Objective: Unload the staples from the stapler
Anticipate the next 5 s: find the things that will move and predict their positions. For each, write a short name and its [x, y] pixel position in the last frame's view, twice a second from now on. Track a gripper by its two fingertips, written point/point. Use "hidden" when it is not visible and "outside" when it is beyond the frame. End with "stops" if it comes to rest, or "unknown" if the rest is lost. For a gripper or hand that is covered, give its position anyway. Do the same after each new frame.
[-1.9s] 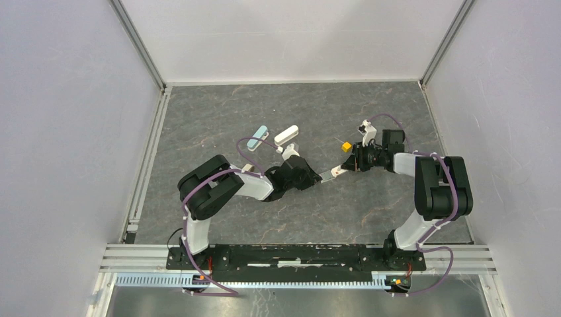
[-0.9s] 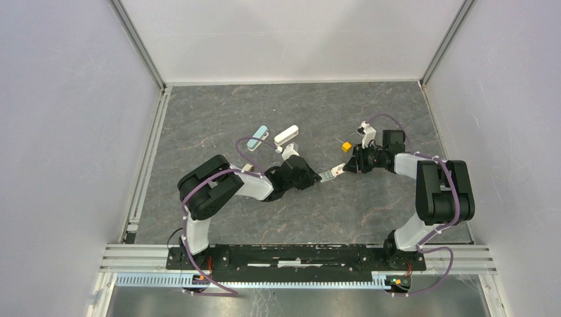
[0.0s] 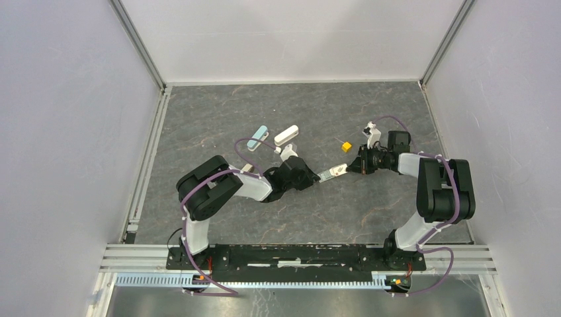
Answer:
robot's left gripper: [317, 178]/[318, 178] [316, 178]/[319, 177] [316, 178]/[319, 177] [317, 174]/[321, 172] [315, 175]/[320, 174] [315, 175]/[320, 173] [309, 170]/[319, 169] [304, 173]/[313, 172] stops
robot's right gripper: [347, 169]/[348, 168] [349, 169]/[350, 169] [349, 170]/[349, 170] [350, 169]/[350, 169] [349, 173]/[349, 173] [353, 175]/[356, 174] [347, 178]/[352, 159] [343, 184]/[343, 164] stops

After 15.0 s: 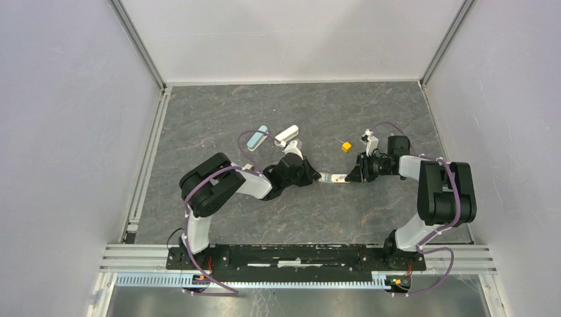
robot's right gripper: [345, 179]/[348, 178] [345, 178]/[348, 177] [345, 182]/[348, 181] [344, 183]/[348, 182] [344, 184]/[347, 184] [344, 186]/[347, 185] [344, 188]/[347, 188] [342, 189]/[345, 189] [348, 184]/[353, 183] [353, 180]/[361, 170] [348, 191]/[348, 173]

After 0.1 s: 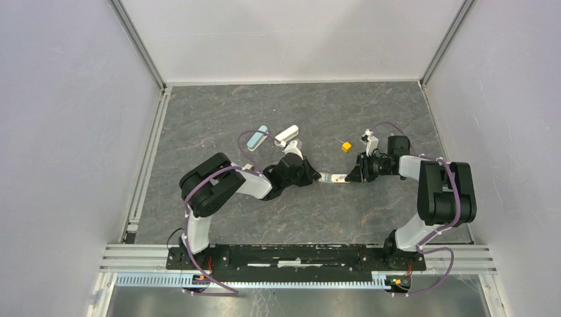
robot's right gripper: [345, 179]/[348, 178] [345, 178]/[348, 177] [345, 182]/[348, 181] [344, 183]/[348, 182] [344, 184]/[347, 184] [344, 186]/[347, 185] [344, 188]/[347, 188] [342, 189]/[345, 189] [348, 184]/[353, 183] [353, 180]/[361, 170] [348, 191]/[348, 173]

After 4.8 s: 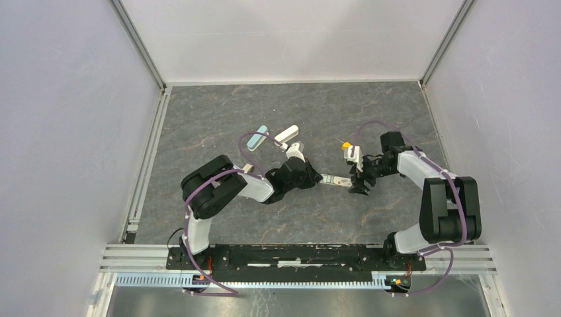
robot's right gripper: [348, 190]/[350, 173] [347, 190]/[347, 176] [346, 187]/[346, 176] [345, 188]/[345, 178] [342, 189]/[343, 180] [340, 189]/[341, 181] [339, 189]/[340, 181] [339, 189]/[340, 181] [338, 189]/[339, 181] [338, 189]/[339, 179] [338, 180]/[340, 166]

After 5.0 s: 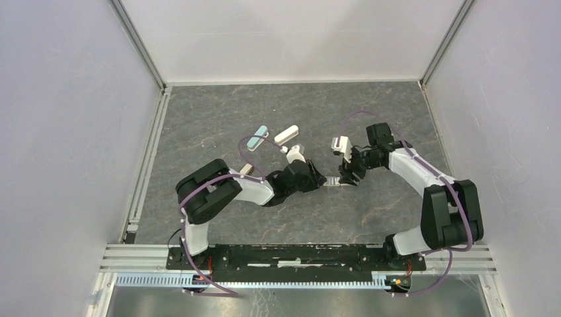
white staple box sleeve: [343, 181] [344, 181] [345, 181] [345, 181] [345, 181] hidden hidden [355, 175] stops
robot's left gripper: [320, 180]/[325, 179] [298, 165]/[314, 165] [276, 175]/[294, 176] [281, 180]/[298, 180] [283, 179]/[299, 180] [283, 180]/[299, 180] [288, 181]/[304, 181] [328, 163]/[337, 164] [343, 163]/[345, 163] [345, 165]/[346, 165] [350, 173]/[350, 173]
robot's right gripper: [339, 181]/[342, 167] [350, 177]/[358, 168] [342, 178]/[351, 165] [340, 180]/[350, 166] [339, 182]/[349, 168] [341, 182]/[350, 168] [351, 178]/[362, 165] [363, 167]/[372, 160] [367, 171]/[367, 171] [367, 175]/[367, 175] [366, 180]/[366, 180]

